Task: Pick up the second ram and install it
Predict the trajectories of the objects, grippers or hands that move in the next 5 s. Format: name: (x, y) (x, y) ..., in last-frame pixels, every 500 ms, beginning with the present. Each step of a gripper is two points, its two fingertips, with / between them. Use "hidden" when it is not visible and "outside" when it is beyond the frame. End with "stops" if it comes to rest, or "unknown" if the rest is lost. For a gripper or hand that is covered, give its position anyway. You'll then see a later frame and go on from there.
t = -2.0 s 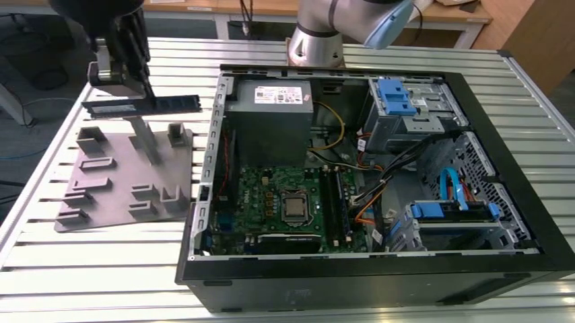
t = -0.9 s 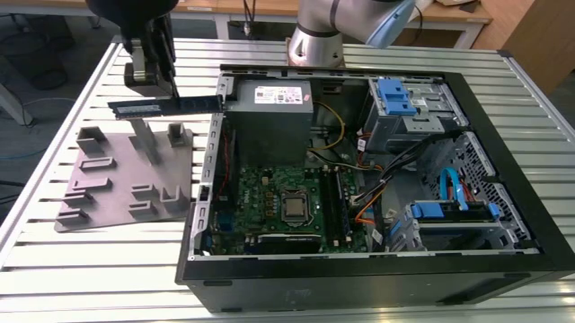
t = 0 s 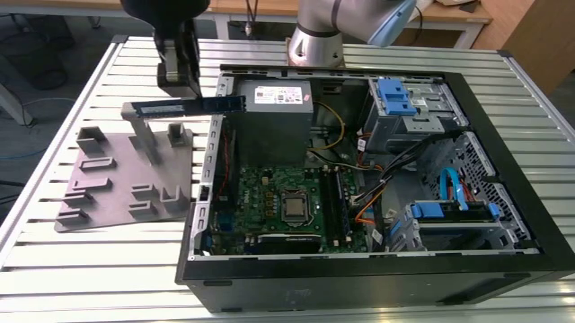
blue RAM stick: (189, 107) (206, 107) (222, 108) (234, 108) (247, 108) (260, 109) (274, 109) (289, 110) (303, 111) (312, 113) (313, 118)
gripper: (196, 107)/(196, 109) (210, 107)/(210, 109) (225, 107)/(225, 110) (239, 108)/(239, 110) (252, 108)/(252, 110) (266, 108)/(266, 110) (281, 108)/(281, 111) (296, 109)/(297, 111) (311, 110)/(312, 113) (315, 111)/(316, 113) (316, 113)/(316, 115)

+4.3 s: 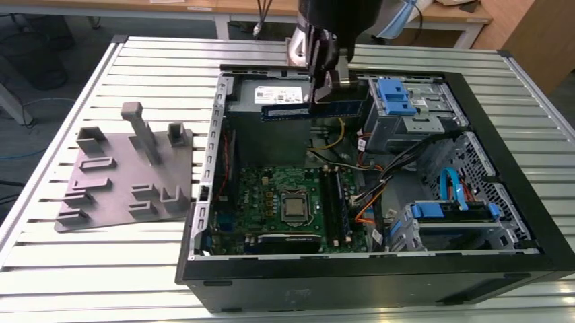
blue RAM stick: (312, 111) (313, 116) (314, 121) (315, 125) (316, 130) (317, 133) (318, 137) (318, 141) (320, 144) (323, 149) (325, 159)
gripper: (315, 111)/(316, 113) (315, 111)/(316, 113) (317, 117)/(317, 119) (316, 123)/(317, 126) (318, 129)/(318, 132) (319, 133)/(320, 136) (320, 137)/(320, 140) (320, 141)/(321, 143) (321, 145)/(322, 147) (325, 149)/(326, 151) (327, 155)/(328, 157)

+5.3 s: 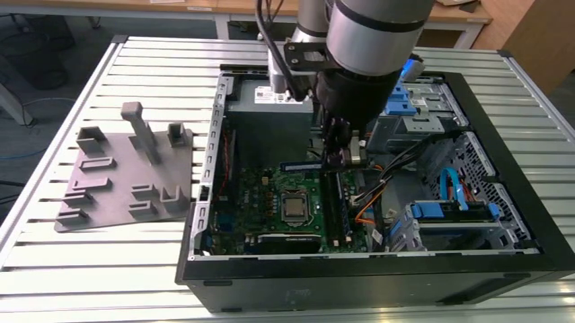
blue RAM stick: (325, 165) (325, 168) (324, 170) (324, 173) (324, 175) stops
gripper: (327, 163)/(328, 166) (327, 170)/(327, 173) (326, 172)/(327, 175) (326, 171)/(326, 174) (326, 175)/(326, 178) stops

